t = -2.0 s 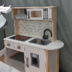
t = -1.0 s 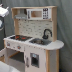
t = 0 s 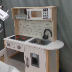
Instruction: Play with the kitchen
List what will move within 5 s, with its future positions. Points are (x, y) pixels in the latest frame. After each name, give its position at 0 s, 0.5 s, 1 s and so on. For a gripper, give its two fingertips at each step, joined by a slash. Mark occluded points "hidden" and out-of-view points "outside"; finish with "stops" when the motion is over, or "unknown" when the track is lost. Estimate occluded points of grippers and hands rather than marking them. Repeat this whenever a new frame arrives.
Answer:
gripper: (3, 5)/(8, 9) (4, 6)/(9, 10) (5, 7)/(10, 12) (6, 8)/(11, 13) (7, 8)/(12, 13) (8, 8)/(13, 14) (10, 9)/(14, 15) (12, 9)/(16, 15) (14, 9)/(18, 16) (16, 9)/(19, 15) (20, 9)/(22, 16)

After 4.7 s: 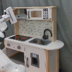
gripper: (17, 9)/(20, 15) (22, 9)/(24, 16) (25, 10)/(26, 15) (26, 13)/(26, 13) (29, 14)/(29, 14) (30, 15)/(30, 15) (30, 15)/(30, 15) (30, 15)/(30, 15) (31, 16)/(31, 16) (31, 16)/(31, 16) (32, 17)/(32, 17)

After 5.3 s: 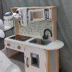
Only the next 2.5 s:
gripper: (32, 17)/(32, 17) (33, 18)/(33, 18) (34, 18)/(34, 18) (34, 17)/(34, 17) (32, 13)/(33, 21) (27, 12)/(28, 20)

